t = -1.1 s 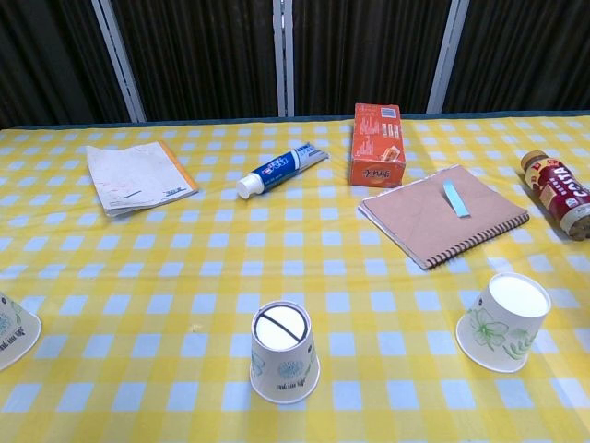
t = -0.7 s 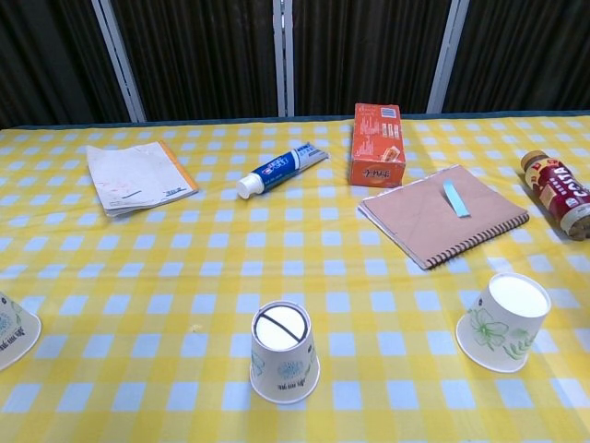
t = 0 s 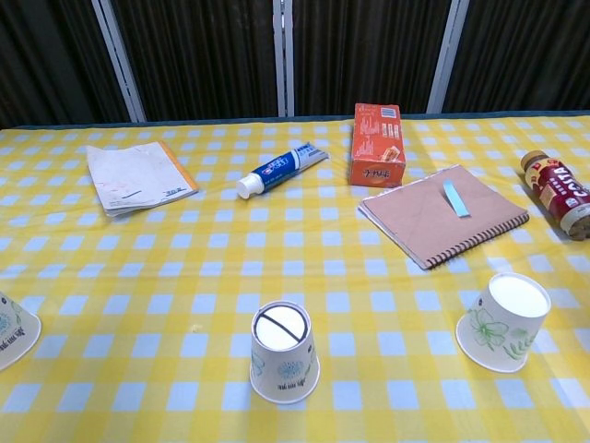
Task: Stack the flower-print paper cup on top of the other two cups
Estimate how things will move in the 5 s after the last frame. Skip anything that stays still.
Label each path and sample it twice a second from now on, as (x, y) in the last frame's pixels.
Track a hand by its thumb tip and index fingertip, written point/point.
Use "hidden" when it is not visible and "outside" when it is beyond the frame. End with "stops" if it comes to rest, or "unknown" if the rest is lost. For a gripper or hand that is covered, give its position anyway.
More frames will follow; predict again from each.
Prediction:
paper cup with blue flowers: (3, 326) (4, 324) (16, 310) (70, 297) (175, 330) (220, 348) (229, 344) stops
paper cup with black-marked base: (284, 353) (284, 353) (284, 353) (284, 353) (286, 353) (295, 354) (302, 350) stops
left robot hand: outside (0, 318)/(10, 254) (2, 314)/(16, 269) (36, 304)/(75, 255) (146, 333)/(186, 287) (191, 351)/(232, 300) (167, 348)/(238, 234) (87, 296)/(143, 175) outside outside outside
right robot hand: outside outside outside outside outside outside outside outside outside (570, 329)/(501, 243) (542, 323)/(489, 262)

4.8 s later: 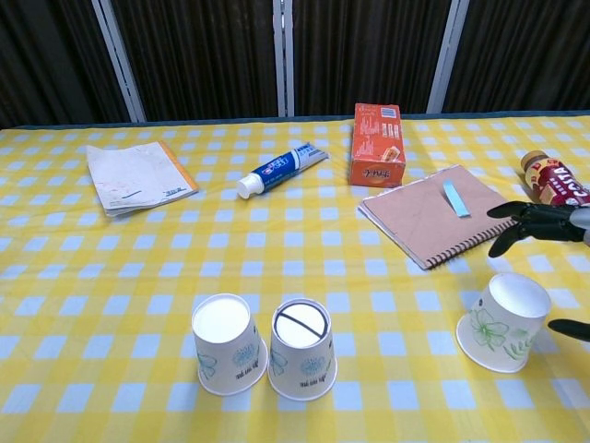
paper cup with green flowers: (503, 322) (500, 318) (475, 297) (381, 238) (296, 215) (261, 253) (247, 273) (251, 280) (256, 288) (254, 293) (251, 294)
right robot hand: (549, 324)/(490, 256) (534, 320)/(486, 268) (510, 297)/(466, 251) (418, 233)/(372, 184) (333, 207)/(285, 154) (297, 246)/(248, 189) (280, 267)/(236, 213) (281, 275)/(240, 223) (289, 288)/(242, 232) (313, 284)/(257, 211) (335, 272)/(272, 187)

